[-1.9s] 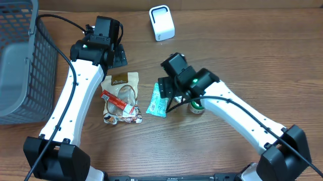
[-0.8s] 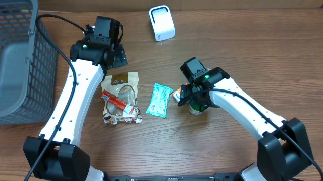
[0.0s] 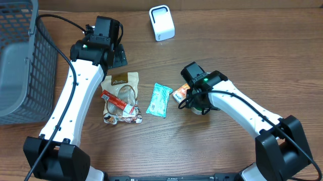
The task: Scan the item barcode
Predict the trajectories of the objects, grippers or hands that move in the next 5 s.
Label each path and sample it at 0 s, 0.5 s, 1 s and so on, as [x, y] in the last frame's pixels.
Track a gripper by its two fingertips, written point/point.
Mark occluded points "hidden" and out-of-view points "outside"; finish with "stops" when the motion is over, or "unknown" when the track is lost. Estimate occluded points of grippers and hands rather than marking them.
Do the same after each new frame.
green-lidded jar: [198, 103] [209, 100] [217, 97] [217, 97] [217, 97] hidden hidden hidden [217, 97] stops
robot's right gripper: [193, 103]/[212, 104] [204, 98]/[220, 98] [209, 95]/[233, 96] [189, 75]/[203, 78] [186, 88]/[200, 96] [179, 90]/[190, 96] [182, 94]/[189, 99] [183, 96]/[189, 100] [185, 94]/[190, 99] [188, 93]/[193, 98] [185, 90]/[188, 92]

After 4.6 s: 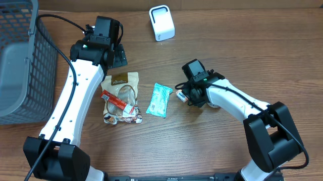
small orange box: [185, 93] [184, 91] [182, 89] [181, 88] [181, 88] [182, 83] hidden [192, 78] [188, 82] [189, 85] [188, 86]
robot's right gripper: [187, 93]/[192, 98] [184, 89]/[187, 91] [182, 88]/[188, 91] [184, 89]/[190, 93] [186, 91]/[188, 93] [188, 91]/[188, 91] [195, 77]/[195, 77] [194, 78]/[194, 78] [189, 85]/[189, 85] [190, 87]/[190, 87] [190, 88]/[191, 88]

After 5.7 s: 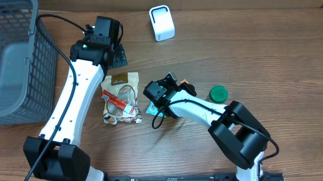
robot's right gripper: [187, 93]/[193, 88] [183, 93]/[198, 85] [182, 94]/[196, 89] [183, 92]/[193, 88] [184, 91]/[193, 88] [186, 93]/[190, 92] [182, 93]/[191, 91] [174, 85]/[182, 84] [164, 92]/[170, 92] [157, 97]/[162, 95] [159, 99]/[165, 98]

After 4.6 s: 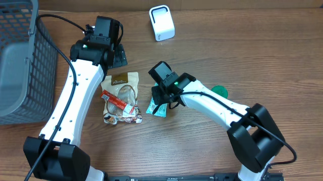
red stick sachet: [118, 102] [118, 102] [118, 102] [118, 101] [121, 100] [124, 98] [128, 100] [129, 102] stops
beige and brown snack pouch: [121, 98] [121, 98] [121, 98] [121, 98] [123, 98] [124, 98] [126, 100] [128, 102] stops
robot's right gripper: [158, 97]/[163, 96] [159, 98]/[165, 96] [140, 100]/[146, 98] [127, 108]/[134, 105] [129, 108]/[130, 107] [132, 108]/[132, 108] [138, 112]/[138, 112] [135, 114]/[140, 111] [133, 111]/[139, 108] stops

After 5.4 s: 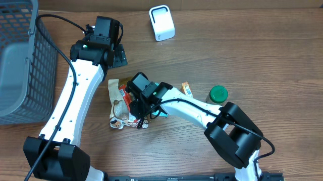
red stick sachet: [128, 103] [128, 102] [128, 102] [128, 101] [130, 92] [151, 79] [160, 51] [165, 21] [171, 8] [170, 12] [172, 18]
robot's right gripper: [132, 114]/[138, 110] [133, 114]/[138, 111] [133, 114]/[138, 111] [135, 113]/[135, 113] [138, 106]/[138, 106] [163, 92]/[163, 92] [182, 43]/[182, 43] [176, 15]/[176, 15] [179, 15]/[179, 15] [182, 20]/[182, 20] [182, 27]/[182, 27]

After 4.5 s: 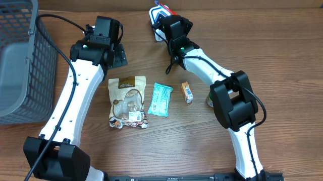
red stick sachet: [170, 12] [172, 18] [173, 19] [173, 17] [189, 23] [232, 43] [239, 60] [246, 76] [247, 76] hidden [247, 76]
robot's right gripper: [182, 20]/[182, 20] [182, 27]/[182, 27] [183, 28]/[183, 28] [181, 29]/[181, 29] [195, 22]/[195, 22] [235, 57]/[235, 57] [245, 80]/[246, 80] [240, 84]/[251, 86] [225, 67]/[236, 69] [178, 74]/[188, 73] [157, 85]/[167, 82]

